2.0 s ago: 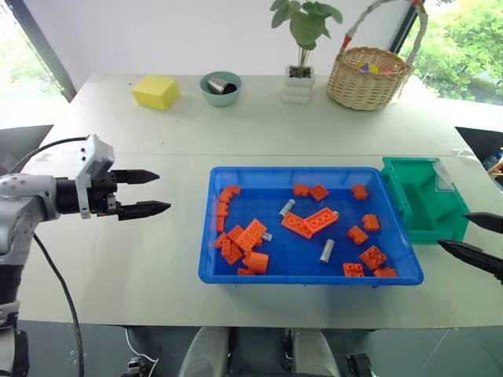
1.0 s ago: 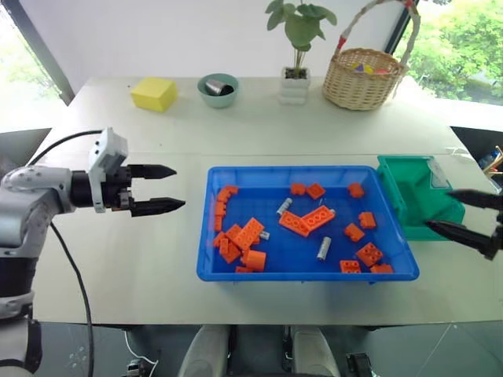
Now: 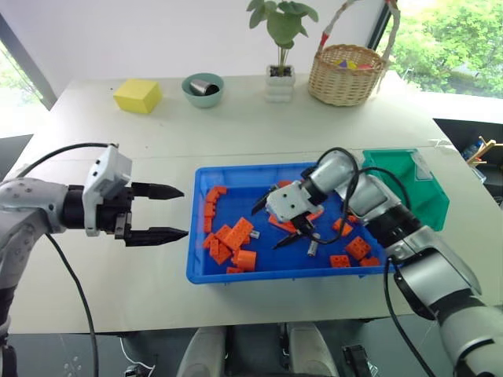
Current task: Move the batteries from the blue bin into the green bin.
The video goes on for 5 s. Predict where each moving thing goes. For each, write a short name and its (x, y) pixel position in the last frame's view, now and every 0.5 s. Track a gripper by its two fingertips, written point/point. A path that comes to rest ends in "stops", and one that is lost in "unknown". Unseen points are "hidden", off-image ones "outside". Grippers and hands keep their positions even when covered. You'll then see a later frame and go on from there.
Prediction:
long orange brick: (238, 233) (238, 233) (235, 232) (226, 196) (235, 200) stops
silver battery: (248, 232) (249, 232) (248, 232) (246, 231) (248, 231) (246, 229) (245, 227) (244, 223) (321, 203) (398, 182) (403, 214)
left gripper: (185, 195)/(189, 233) (184, 196)/(189, 235) (184, 192)/(189, 232) (190, 191)/(195, 229) (192, 188)/(196, 226) (194, 187)/(199, 225) (197, 185)/(201, 222) (200, 180)/(203, 217) (204, 180)/(207, 216) (208, 180)/(211, 216) (208, 180)/(211, 216)
right gripper: (251, 214)/(272, 248) (234, 217)/(255, 245) (229, 227)/(240, 240) (222, 186)/(228, 203) (249, 174)/(251, 209) (257, 198)/(258, 226) (254, 211)/(254, 228) (251, 219)/(250, 228) (327, 201)/(325, 209) (403, 183)/(400, 189) (343, 143)/(323, 165)

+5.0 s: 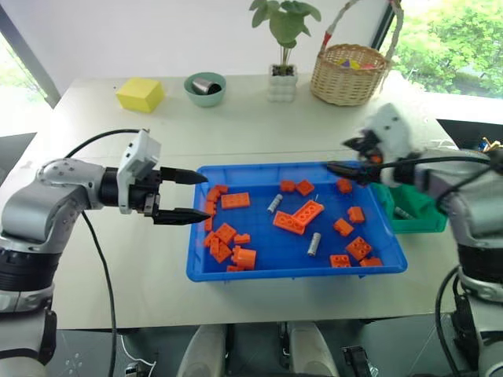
silver battery: (275, 203) (273, 203) (270, 204) (268, 206) (304, 177) (376, 159) (398, 195) hidden hidden hidden hidden
left gripper: (208, 180)/(211, 216) (207, 178)/(211, 216) (205, 178)/(211, 216) (205, 177)/(212, 215) (208, 178)/(214, 216) (216, 177)/(220, 214) (224, 174)/(226, 211) (223, 175)/(225, 212) (222, 175)/(225, 212) (218, 175)/(223, 213) (214, 176)/(220, 214)
right gripper: (343, 143)/(323, 165) (270, 182)/(283, 209) (268, 190)/(279, 209) (267, 198)/(273, 209) (305, 174)/(305, 182) (387, 148)/(374, 157) (394, 177)/(375, 191) (343, 192)/(334, 215) (322, 192)/(321, 220) (311, 197)/(314, 219) (299, 202)/(307, 219)

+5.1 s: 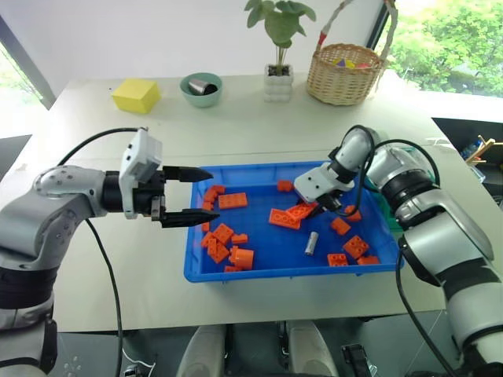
long orange brick: (303, 210) (249, 192) (252, 213) (244, 213) (250, 212) stops
silver battery: (311, 243) (313, 243) (315, 244) (307, 242) (312, 243) (356, 207) (391, 187) (394, 201) hidden hidden (397, 203)
silver battery: hidden (313, 213) (317, 215) (308, 212) (313, 213) (314, 213) (314, 213) (310, 212) (312, 213) (316, 209) (342, 190)
left gripper: (213, 176)/(220, 214) (216, 174)/(222, 211) (217, 175)/(223, 212) (224, 175)/(228, 213) (222, 176)/(226, 215) (223, 176)/(227, 215) (226, 174)/(229, 213) (229, 170)/(233, 209) (227, 171)/(231, 209) stops
right gripper: (297, 203)/(306, 218) (246, 186)/(253, 203) (263, 172)/(277, 203) (304, 213)/(327, 243) (305, 232)/(321, 251) (357, 203)/(357, 212) (401, 173)/(393, 187) (402, 147)/(382, 171) (357, 179)/(347, 197) (324, 202)/(322, 213) (352, 187)/(349, 196)

